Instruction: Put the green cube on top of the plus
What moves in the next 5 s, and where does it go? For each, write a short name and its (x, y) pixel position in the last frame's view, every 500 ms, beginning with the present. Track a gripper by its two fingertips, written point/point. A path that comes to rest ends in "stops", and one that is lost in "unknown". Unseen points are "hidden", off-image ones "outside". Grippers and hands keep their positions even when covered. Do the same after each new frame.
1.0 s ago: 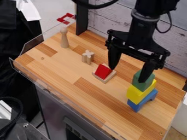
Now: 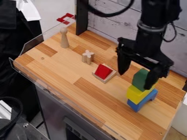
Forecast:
green cube: (143, 80) (143, 78) (142, 76) (123, 61) (100, 47) (90, 46) (88, 47) (90, 47) (89, 48) (89, 49) (89, 50)
black robot gripper: (121, 74)/(147, 89) (125, 74)/(147, 86) (129, 73)/(148, 84) (112, 60)/(128, 68) (90, 46)/(104, 53) (80, 45)/(93, 51) (79, 47)/(91, 52) (81, 47)/(93, 52) (80, 47)/(91, 52) (79, 49)/(93, 53) (77, 48)/(95, 53)

